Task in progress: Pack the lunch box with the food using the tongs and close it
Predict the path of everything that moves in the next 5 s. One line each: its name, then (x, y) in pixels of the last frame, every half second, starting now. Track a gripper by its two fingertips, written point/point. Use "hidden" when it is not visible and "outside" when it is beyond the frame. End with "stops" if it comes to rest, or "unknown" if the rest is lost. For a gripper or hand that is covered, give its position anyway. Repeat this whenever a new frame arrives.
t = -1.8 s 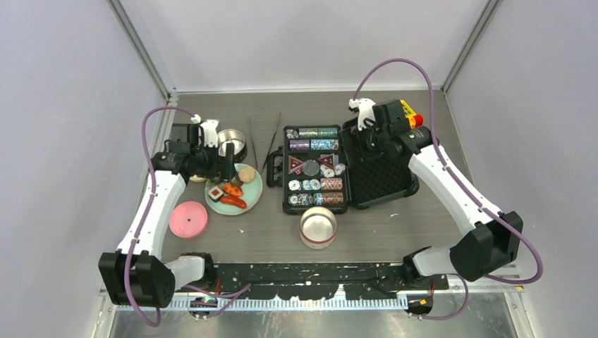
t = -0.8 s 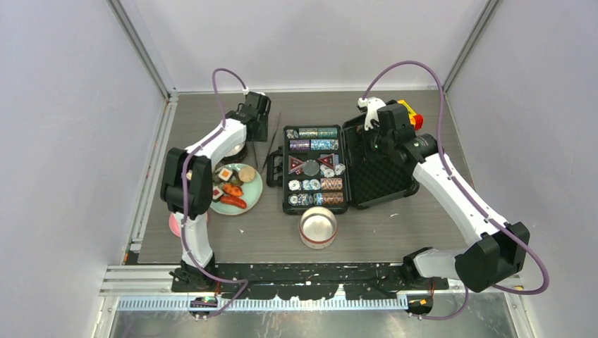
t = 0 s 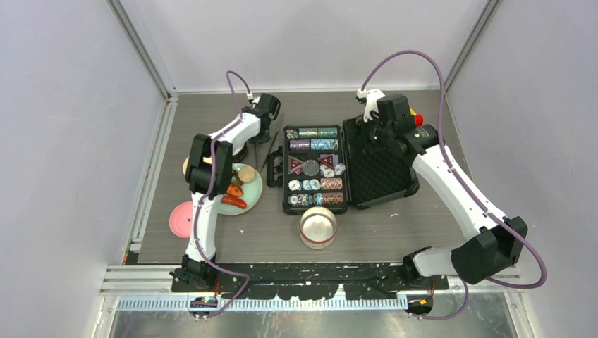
metal tongs: (263, 142) (260, 127) (273, 114) (287, 110) (300, 129) (303, 132) (306, 130) (306, 130) (306, 130) (304, 130) (299, 133)
robot's left gripper: (254, 142)/(258, 141) (249, 129)/(250, 129) (269, 96)/(270, 96) (284, 120)/(285, 119) (302, 137)/(302, 137) (302, 139)/(306, 139) (294, 139)/(295, 137) (298, 154)/(295, 154) (291, 155)/(288, 156) (299, 167)/(296, 167) (301, 161)/(300, 159)
robot's right gripper: (345, 148)/(370, 139) (338, 139)/(363, 129) (326, 129)/(344, 118) (321, 113)/(327, 103) (308, 113)/(311, 108) (308, 112)/(308, 112) (314, 101)/(314, 101) (315, 99)/(315, 99) (318, 106)/(318, 106) (312, 101)/(312, 101) (308, 105)/(308, 105)

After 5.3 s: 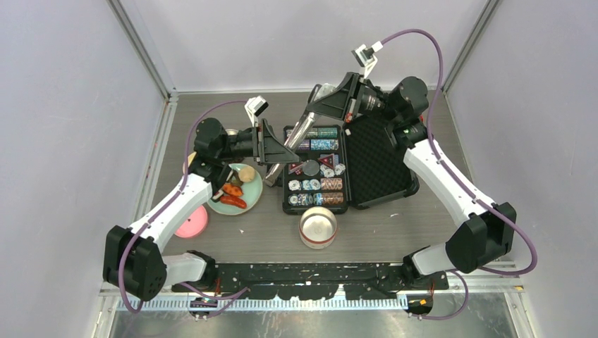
metal tongs: (296, 134) (295, 136) (294, 138) (293, 138) (292, 138) (272, 149) (238, 169) (214, 183) (212, 185) (218, 184) (222, 183)
robot's left gripper: (301, 159)/(300, 157) (301, 159)/(300, 159) (300, 161)/(301, 160) (301, 160)/(302, 159) (296, 157)/(297, 156) (274, 154)/(277, 156) (226, 179)/(232, 183) (200, 194)/(210, 201) (197, 188)/(208, 196) (201, 188)/(211, 198) (207, 183)/(215, 195)
robot's right gripper: (306, 107)/(306, 107) (304, 109)/(304, 109) (302, 111)/(302, 111) (301, 112)/(301, 112) (316, 94)/(321, 96) (349, 95)/(361, 95) (350, 170)/(364, 163) (351, 180)/(365, 171) stops

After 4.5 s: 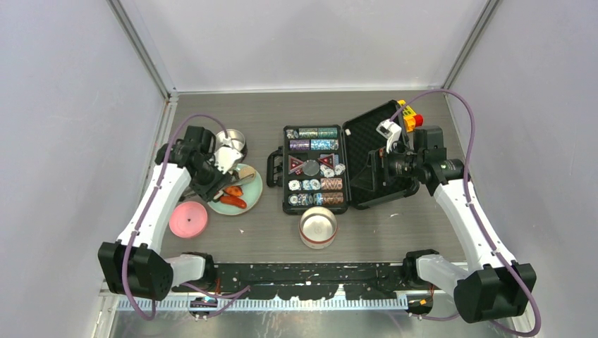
metal tongs: (219, 184) (223, 183) (226, 182) (226, 181) (225, 180) (223, 178) (225, 178) (235, 183) (261, 202) (279, 212) (289, 216)
round beige bun: (247, 175) (247, 175) (247, 175) hidden hidden hidden hidden (266, 175) (300, 204) (317, 219) (321, 220)
robot's left gripper: (202, 188)/(212, 198) (207, 183)/(215, 195) (209, 184)/(215, 195) (210, 187)/(211, 190) (207, 186)/(208, 189) (208, 186)/(210, 188) (209, 188)/(211, 191) (223, 190)/(225, 193) (250, 210)/(250, 214) (264, 213)/(263, 217) (272, 205)/(271, 208)

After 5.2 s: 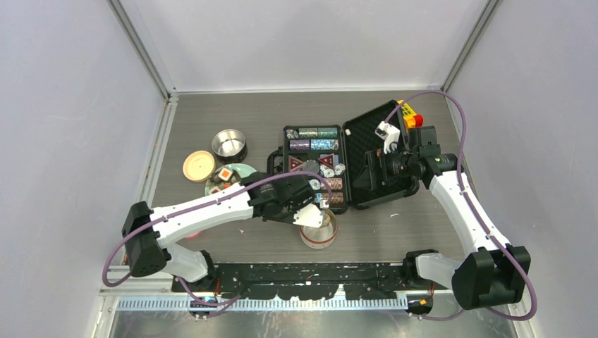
metal tongs: (293, 218) (287, 213) (268, 196) (241, 184) (195, 189) (197, 205) (196, 200) stops
round beige bun: (322, 221) (322, 225) (319, 229) stops
robot's left gripper: (275, 206)/(274, 210) (274, 204)/(272, 217) (270, 198)/(269, 213) (222, 182)/(229, 193) (169, 201)/(179, 209) (168, 214)/(176, 223) (164, 210)/(172, 219) (164, 204)/(172, 214) (164, 207)/(172, 217) (162, 205)/(170, 215) (160, 201)/(168, 211)

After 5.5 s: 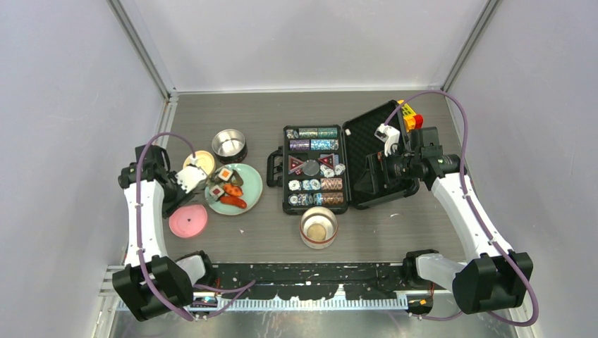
metal tongs: (194, 196) (196, 194) (199, 193) (199, 189) (211, 173) (261, 196) (285, 209) (294, 214) (296, 216) (255, 184) (202, 195)
sushi roll with red centre: (217, 191) (217, 191) (217, 189) (215, 183) (239, 164) (300, 196) (321, 217) (324, 221) stops
robot's left gripper: (162, 205)/(170, 215) (167, 202)/(175, 212) (170, 199)/(177, 209) (170, 195)/(176, 203) (191, 176)/(197, 184) (248, 192)/(250, 201) (272, 203)/(272, 213) (278, 206)/(278, 216) (279, 203)/(279, 218) (241, 186)/(247, 199) (186, 201)/(199, 208)

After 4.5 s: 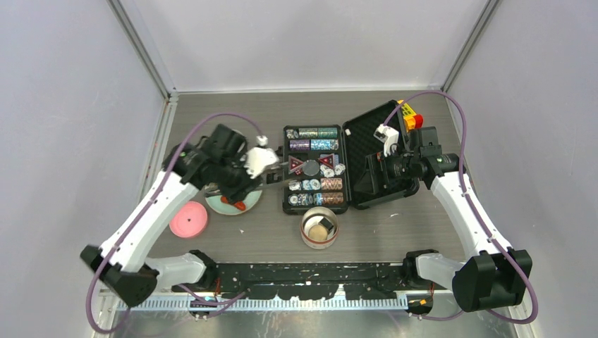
metal tongs: (254, 184) (201, 195) (202, 192) (203, 190) (205, 187) (206, 187) (208, 187) (208, 186) (207, 181) (230, 184) (261, 196)
sushi roll with orange centre: hidden (225, 175) (225, 175) (225, 175) (225, 175) (225, 175) (225, 175) (225, 174) (227, 167) (261, 174) (299, 193)
robot's left gripper: (239, 186)/(246, 199) (185, 202)/(198, 208) (181, 197)/(194, 202) (187, 195)/(199, 200) (191, 194)/(203, 199) (193, 196)/(204, 201) (194, 192)/(205, 198) (194, 193)/(202, 198) (191, 185)/(199, 189) (222, 179)/(229, 185) (257, 207)/(259, 215)

